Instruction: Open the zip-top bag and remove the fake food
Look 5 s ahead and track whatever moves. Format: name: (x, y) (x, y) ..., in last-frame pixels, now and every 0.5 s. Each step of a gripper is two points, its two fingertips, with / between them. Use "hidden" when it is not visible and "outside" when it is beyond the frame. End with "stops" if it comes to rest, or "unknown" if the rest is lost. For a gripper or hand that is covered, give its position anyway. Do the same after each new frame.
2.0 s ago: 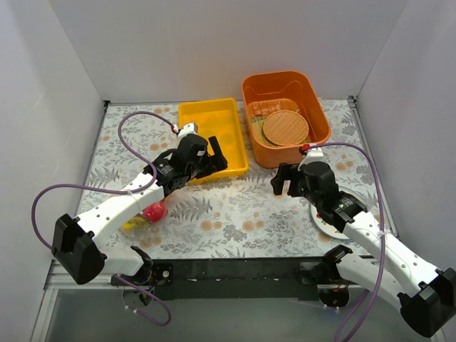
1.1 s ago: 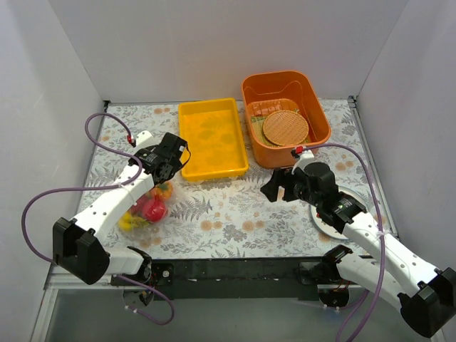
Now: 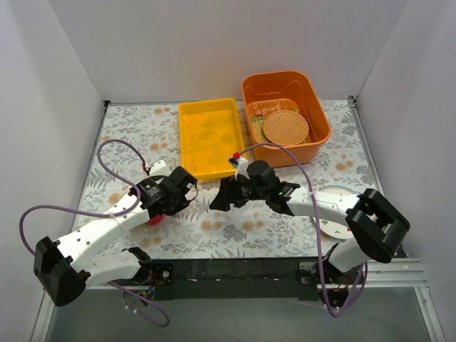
clear zip-top bag: (155, 204) (158, 202) (163, 198) (176, 193) (191, 194) (201, 193) (203, 194) (201, 198) stops
orange-red tomato with green stem: hidden hidden hidden (186, 191) (199, 190) (204, 190) (204, 192) hidden hidden (204, 196) (203, 201)
fake peach: hidden hidden hidden (176, 171) (186, 169) (189, 171) (190, 173) hidden hidden (189, 176) (190, 182)
bright red apple: (152, 214) (156, 213) (163, 212) (179, 212) (196, 212) (210, 211) (211, 212) (208, 215) (207, 215) (211, 215) (205, 219)
dark red apple: hidden hidden hidden (164, 199) (180, 200) (192, 202) (194, 203) (191, 205) (191, 205) (193, 204) (189, 204)
yellow-green bananas: hidden hidden hidden (161, 210) (180, 209) hidden hidden hidden hidden hidden hidden
robot's left gripper: (177, 206)/(182, 203) (165, 186)/(175, 179) (151, 167)/(163, 159) (154, 158)/(166, 150) (169, 143)/(180, 135) (169, 145)/(179, 137) (169, 151)/(180, 141) (173, 159)/(184, 149) (179, 162)/(183, 159) (183, 160)/(186, 158) (186, 160)/(189, 159)
robot's right gripper: (209, 206)/(221, 201) (182, 201)/(190, 198) (183, 204)/(183, 204) (200, 192)/(200, 192) (214, 190)/(214, 190) (217, 184)/(217, 184) (215, 187)/(215, 187) (209, 193)/(209, 193) (208, 192)/(208, 192) (219, 196)/(220, 196) (192, 180)/(198, 171)

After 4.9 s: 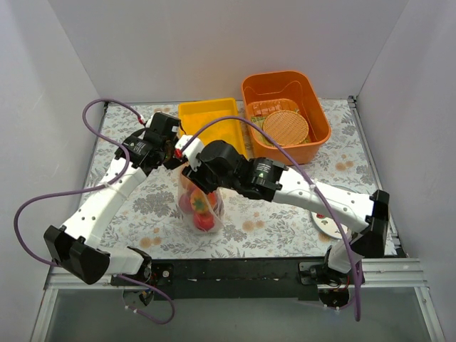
clear zip-top bag: (200, 199) (200, 199) (214, 204) (228, 208) (232, 209) (232, 209) (236, 208) (240, 211) (245, 211) stops
orange-red tomato with green stem: (203, 201) (205, 200) (220, 203) (234, 207) (237, 207) (237, 207) (243, 207) (247, 210) (252, 209) stops
fake peach: (190, 182) (188, 182) (199, 190) (209, 198) (212, 199) (212, 199) (218, 196) (222, 200) (226, 200) stops
bright red apple: (204, 219) (207, 219) (224, 220) (241, 221) (245, 221) (245, 221) (249, 223) (253, 226) (259, 225) stops
dark red apple: (189, 204) (189, 204) (203, 211) (217, 218) (220, 219) (220, 219) (224, 219) (228, 223) (233, 222) stops
yellow-green bananas: hidden hidden hidden hidden hidden hidden (214, 211) (218, 215) (225, 217) (222, 217) (222, 214)
robot's left gripper: (186, 160)/(189, 159) (184, 162)/(187, 160) (176, 143)/(189, 136) (186, 170)/(192, 164) (193, 185)/(197, 176) (195, 186)/(199, 175) (194, 159)/(204, 148) (205, 153)/(214, 161) (205, 157)/(212, 173) (208, 163)/(209, 182) (212, 173)/(210, 182)
robot's right gripper: (193, 180)/(199, 171) (192, 176)/(192, 176) (203, 187)/(203, 187) (215, 191)/(215, 191) (216, 190)/(216, 190) (216, 190)/(216, 190) (220, 189)/(220, 189) (228, 191)/(228, 191) (230, 192)/(230, 192) stops

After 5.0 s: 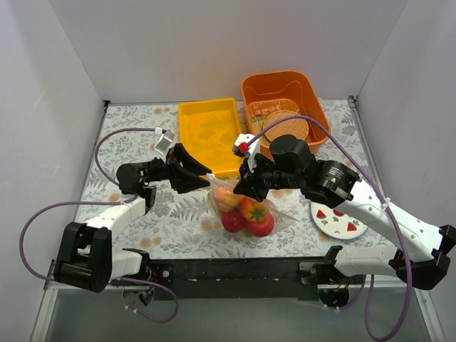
clear zip-top bag: (247, 209) (245, 210) (243, 209) (243, 209) (232, 209) (212, 200) (215, 205) stops
orange-red tomato with green stem: (254, 208) (252, 208) (250, 207) (250, 207) (244, 207) (231, 198) (234, 202) (237, 202) stops
fake peach: (227, 199) (225, 199) (223, 198) (223, 197) (218, 200) (210, 195) (211, 198) (214, 197) stops
bright red apple: (261, 224) (258, 225) (256, 223) (256, 223) (245, 222) (229, 208) (230, 217) (235, 217) (235, 212) stops
dark red apple: (233, 221) (231, 222) (229, 221) (229, 220) (222, 221) (207, 213) (207, 219) (212, 217) stops
yellow-green bananas: (222, 214) (220, 214) (217, 213) (217, 212) (203, 209) (187, 202) (187, 207) (190, 204) stops
robot's right gripper: (233, 190)/(233, 190) (232, 190)/(232, 190) (229, 188)/(229, 188) (229, 188)/(229, 188) (225, 192)/(227, 186) (214, 183)/(216, 177) (212, 187)/(213, 180) (212, 183)/(213, 179) (211, 184)/(213, 178) (212, 182)/(214, 174) (216, 185)/(217, 174)

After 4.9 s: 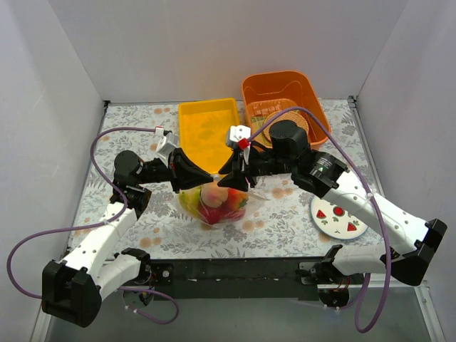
clear zip-top bag: (217, 202) (214, 206) (215, 203) (216, 199) (217, 197) (217, 196) (217, 194) (219, 196) (220, 197) (219, 195) (216, 193)
orange-red tomato with green stem: (236, 198) (235, 202) (235, 200) (235, 197) (233, 196) (231, 194) (229, 192) (232, 196) (233, 197) (232, 193) (228, 193)
fake peach: (214, 194) (213, 198) (213, 194) (212, 191) (211, 189) (208, 187) (206, 186) (207, 189) (209, 189) (208, 187) (204, 185)
dark red apple: (211, 213) (209, 219) (210, 215) (210, 210) (210, 208) (209, 207) (208, 205) (209, 207) (210, 207) (208, 205) (204, 203)
robot's left gripper: (214, 178)/(214, 179) (213, 179)/(213, 180) (213, 178)/(213, 180) (213, 172)/(213, 173) (208, 167)/(209, 168) (198, 161)/(199, 161) (191, 158)/(192, 158) (200, 169)/(201, 170) (201, 169)/(202, 170) (204, 167)/(205, 168) (185, 153)/(195, 152)
robot's right gripper: (217, 184)/(218, 173) (214, 182)/(215, 174) (213, 178)/(214, 173) (220, 177)/(220, 177) (247, 199)/(247, 199) (258, 200)/(258, 200) (259, 200)/(260, 199) (242, 176)/(250, 168) (235, 187)/(242, 179) (236, 183)/(236, 183) (230, 181)/(230, 181)

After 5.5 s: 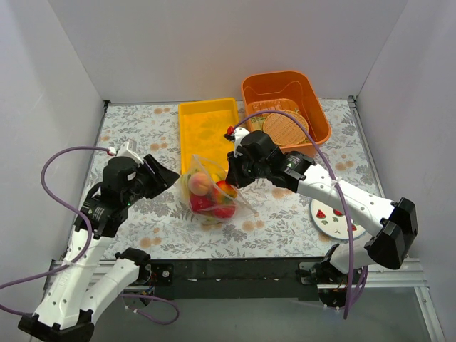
clear zip-top bag: (213, 192) (213, 192) (214, 197) (215, 201) (216, 202) (216, 202) (213, 203) (215, 206) (216, 209) stops
orange-red tomato with green stem: (224, 192) (224, 192) (222, 197) (224, 198) (224, 199) (225, 200) (224, 201) (226, 204) (228, 204) (229, 205) (235, 207)
bright red apple: (224, 208) (223, 208) (221, 212) (223, 213) (224, 213) (224, 214) (220, 217) (219, 222) stops
dark red apple: (200, 202) (200, 202) (199, 207) (200, 209) (201, 210) (201, 211) (199, 212) (199, 215) (202, 215) stops
yellow-green bananas: (198, 199) (199, 203) hidden hidden hidden hidden (199, 219) (201, 222) stops
robot's left gripper: (170, 180)/(178, 174) (195, 188)/(205, 183) (213, 190)/(225, 186) (202, 195)/(213, 191) (200, 197)/(212, 193) (196, 199)/(208, 195) (195, 196)/(197, 195) (197, 192)/(199, 193) (213, 194)/(214, 194) (215, 193)/(217, 193) (217, 194)/(219, 194)
robot's right gripper: (226, 181)/(226, 181) (226, 180)/(226, 180) (226, 179)/(226, 179) (227, 183)/(227, 183) (228, 183)/(228, 183) (230, 184)/(230, 184) (230, 184)/(230, 184) (233, 187)/(233, 187) (235, 196)/(241, 192) (224, 199)/(236, 190) (222, 208)/(236, 197)

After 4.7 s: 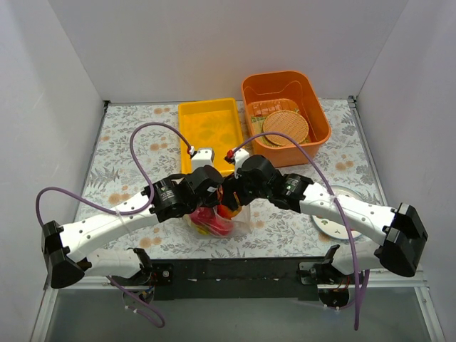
clear zip-top bag: (216, 210) (217, 210) (216, 209) (211, 204) (194, 200) (189, 196) (191, 197) (192, 195) (192, 193) (192, 197) (191, 199)
orange-red tomato with green stem: (229, 205) (237, 207) (235, 207) (228, 197) (211, 179) (218, 151) (219, 151) (216, 158) (207, 156) stops
fake peach: hidden hidden (214, 187) (205, 186) (180, 180) (177, 176) (184, 177) (188, 175) (189, 173) (191, 175) (197, 175)
bright red apple: (222, 224) (222, 224) (222, 224) (218, 220) (201, 213) (198, 208) (198, 213) (199, 214) (198, 212) (196, 217) (192, 219)
dark red apple: (202, 215) (204, 214) (204, 214) (198, 211) (181, 211) (175, 205) stops
yellow-green bananas: (201, 224) (200, 224) (199, 223) (193, 219) (179, 219) (171, 217) stops
small yellow lemon: hidden hidden hidden (212, 197) (191, 190) (188, 186) (194, 189) (197, 189) (199, 187) (199, 191) hidden
robot's left gripper: (216, 194)/(217, 194) (217, 193)/(219, 193) (216, 192)/(217, 192) (197, 190)/(199, 190) (173, 184)/(175, 184) (172, 177)/(174, 177) (187, 178)/(189, 178) (190, 181)/(193, 180) (189, 178)/(192, 177) (192, 179)/(193, 179) (195, 180)/(197, 179)
robot's right gripper: (221, 201)/(235, 192) (224, 212)/(241, 200) (226, 215)/(243, 203) (220, 208)/(233, 198) (203, 187)/(217, 178) (210, 151)/(225, 144) (216, 149)/(231, 143) (215, 146)/(233, 139) (214, 167)/(224, 161) (200, 203)/(209, 196) (198, 214)/(206, 207)

